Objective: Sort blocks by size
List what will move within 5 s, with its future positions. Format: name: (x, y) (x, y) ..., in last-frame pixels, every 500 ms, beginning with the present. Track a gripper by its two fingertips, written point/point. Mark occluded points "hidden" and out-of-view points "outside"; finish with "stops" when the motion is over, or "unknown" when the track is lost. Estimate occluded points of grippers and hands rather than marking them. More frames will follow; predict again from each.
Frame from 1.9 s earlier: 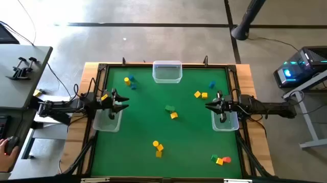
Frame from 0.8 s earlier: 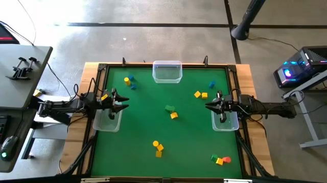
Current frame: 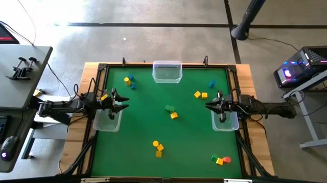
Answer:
robot's left gripper: (129, 100)/(129, 105) (129, 99)/(129, 105) (128, 97)/(128, 102) (127, 91)/(128, 96) stops
robot's right gripper: (206, 106)/(205, 104) (209, 102)/(209, 100) (203, 97)/(203, 96) (206, 80)/(208, 78) (210, 75)/(215, 72) (211, 81)/(217, 77) (210, 84)/(216, 81) (210, 90)/(215, 86) (210, 88)/(214, 85) stops

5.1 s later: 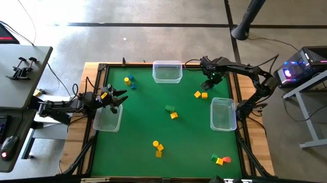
blue cylinder block: (212, 85) hidden hidden hidden hidden hidden (218, 108) hidden hidden hidden hidden
robot's left gripper: (127, 91)/(128, 96) (126, 90)/(128, 95) (126, 90)/(128, 95) (126, 89)/(127, 95) (126, 89)/(127, 95) (126, 89)/(127, 95) (126, 89)/(127, 95) (126, 90)/(126, 96) (128, 92)/(128, 98) (145, 94)/(146, 101) (158, 100)/(158, 107)
robot's right gripper: (211, 87)/(214, 85) (211, 88)/(214, 86) (218, 110)/(221, 107) (217, 109)/(220, 106) (218, 109)/(221, 106) (219, 110)/(222, 107) (217, 105)/(222, 101) (188, 101)/(191, 95) (177, 109)/(179, 103) (171, 111)/(173, 105) (171, 113)/(172, 106)

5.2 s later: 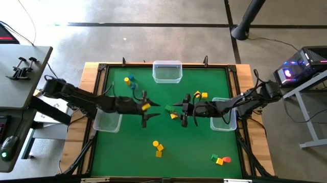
robot's left gripper: (161, 107)/(161, 114) (163, 112)/(163, 120) (168, 124)/(167, 131) (174, 126)/(174, 134) (174, 126)/(174, 133) (173, 120)/(174, 127) (172, 116)/(173, 123) stops
robot's right gripper: (171, 113)/(172, 106) (171, 112)/(172, 106) (172, 115)/(174, 110) (173, 120)/(175, 114) (183, 122)/(184, 115) (207, 151)/(207, 144) (213, 165)/(214, 159) (218, 168)/(220, 159) (220, 162)/(222, 154) (220, 165)/(222, 156) (221, 162)/(223, 157)

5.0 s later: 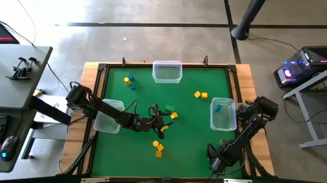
yellow cube: hidden (205, 141) (194, 132) (181, 127) (177, 127) (176, 128) hidden hidden hidden hidden hidden
robot's left gripper: (172, 115)/(174, 122) (174, 118)/(175, 125) (178, 128)/(176, 133) (179, 126)/(178, 131) (180, 123)/(180, 128) (178, 126)/(178, 128) (165, 113)/(167, 116) (148, 108)/(150, 111) (111, 111)/(114, 113) (114, 113)/(117, 116) (120, 113)/(125, 118)
robot's right gripper: (221, 162)/(223, 157) (213, 155)/(214, 150) (189, 137)/(189, 132) (179, 129)/(179, 125) (174, 131)/(173, 127) (174, 131)/(173, 126) (172, 120)/(172, 114) (172, 122)/(172, 117) stops

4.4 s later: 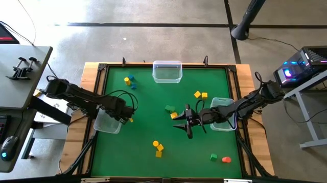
robot's left gripper: (114, 113)/(117, 116) (115, 113)/(120, 118) (141, 117)/(143, 124) (160, 127)/(160, 136) (161, 150)/(163, 157) (155, 170)/(160, 172) (158, 158)/(164, 160) (156, 154)/(162, 156) (158, 152)/(164, 154) stops

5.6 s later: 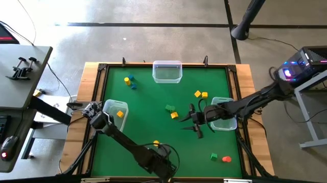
robot's left gripper: (166, 160)/(169, 163) (165, 117)/(168, 120) (168, 77)/(170, 80) (163, 70)/(165, 72) (164, 69)/(167, 74) (168, 68)/(171, 74) (159, 84)/(163, 89) (146, 88)/(151, 91) (132, 79)/(137, 81) (128, 74)/(133, 76) (127, 76)/(132, 80)
robot's right gripper: (182, 129)/(181, 122) (192, 121)/(191, 115) (193, 114)/(193, 108) (191, 97)/(193, 91) (191, 93)/(194, 89) (189, 99)/(191, 94) (187, 105)/(189, 100) (182, 108)/(184, 103) (182, 108)/(184, 103) stops

